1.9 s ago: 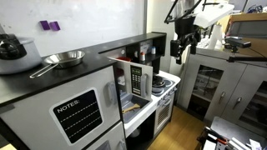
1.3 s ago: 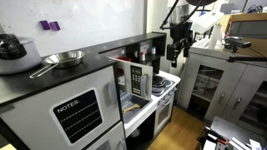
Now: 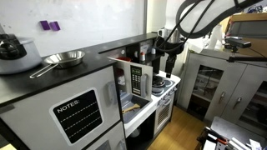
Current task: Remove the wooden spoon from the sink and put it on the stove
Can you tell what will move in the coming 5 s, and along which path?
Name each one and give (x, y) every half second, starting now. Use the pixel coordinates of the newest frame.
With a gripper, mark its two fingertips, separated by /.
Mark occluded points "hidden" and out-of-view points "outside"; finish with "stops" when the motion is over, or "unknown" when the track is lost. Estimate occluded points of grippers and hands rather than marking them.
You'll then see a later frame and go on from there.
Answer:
gripper: (171, 67)/(168, 76) (162, 70)/(160, 79) (155, 73)/(152, 83) (155, 73)/(152, 83) (150, 76)/(150, 86) (146, 79)/(148, 90) (145, 81)/(148, 91) (143, 83)/(147, 93) (139, 86)/(144, 96) (136, 86)/(140, 96) (135, 89)/(139, 99)

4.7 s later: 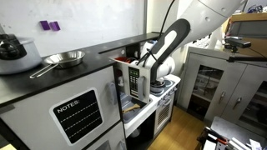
gripper: (135, 87)/(139, 97) (136, 90)/(139, 100) (136, 91)/(140, 100) (136, 95)/(138, 100) (133, 98)/(136, 104) (133, 100)/(136, 107) (133, 103)/(136, 109) (132, 104)/(135, 110) (132, 105)/(135, 112) (132, 107)/(133, 111) (132, 108)/(133, 110)

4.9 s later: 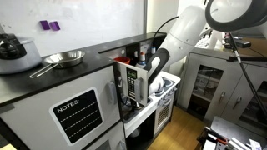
wooden spoon: (132, 109) (133, 106) hidden hidden (143, 94) (148, 89) (152, 84) (158, 82) (169, 78) (175, 78) (174, 79)
gripper: (132, 108)/(133, 110) (132, 104)/(133, 106) (133, 101)/(133, 103) (135, 101)/(136, 104) (138, 98)/(139, 100) (142, 91)/(143, 93) (148, 85)/(148, 87) (157, 81)/(156, 83) (169, 77)/(169, 79) (175, 76)/(174, 78) (173, 78)/(172, 80)

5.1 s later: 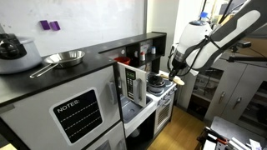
wooden spoon: (173, 80) (173, 80) (173, 80) (174, 76) (174, 73) (172, 73) (171, 74) (169, 76) (168, 79) (167, 81) (167, 81)
gripper: (172, 78)/(171, 80) (172, 78)/(171, 80) (172, 78)/(171, 80) (175, 75)/(173, 77) (173, 71)/(172, 73) (171, 72)/(170, 73) (171, 72)/(170, 74) (170, 75)/(168, 77) (169, 78)/(168, 79) (167, 80)/(166, 81) (168, 80)/(165, 82)

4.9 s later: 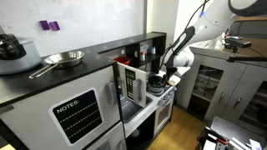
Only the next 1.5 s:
gripper: (167, 80)/(165, 82) (169, 78)/(164, 82) (170, 73)/(164, 77) (173, 67)/(167, 72)

